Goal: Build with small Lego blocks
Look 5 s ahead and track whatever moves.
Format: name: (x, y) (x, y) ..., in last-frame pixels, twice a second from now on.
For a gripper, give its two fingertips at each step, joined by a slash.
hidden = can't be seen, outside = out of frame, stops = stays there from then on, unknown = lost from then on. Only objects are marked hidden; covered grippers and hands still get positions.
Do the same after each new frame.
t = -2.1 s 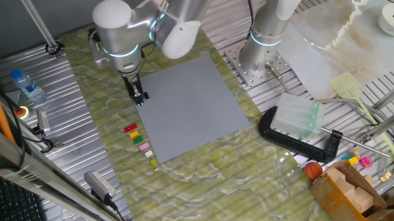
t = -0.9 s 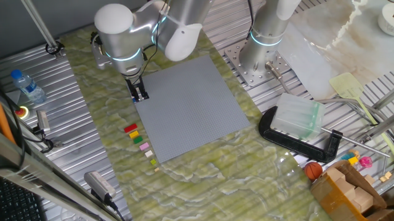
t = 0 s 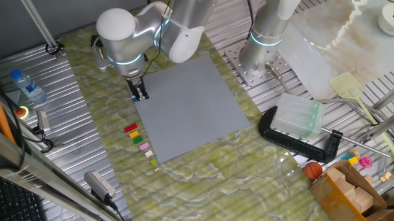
gripper: (140, 97)/(140, 97) (139, 97)/(139, 97) (139, 97)/(139, 97) (137, 97)/(137, 97) (129, 99)/(129, 99) (127, 106)/(125, 103) (127, 115)/(125, 111) (128, 121)/(126, 117) (129, 124)/(127, 120) (130, 129)/(126, 122) (131, 132)/(128, 124)

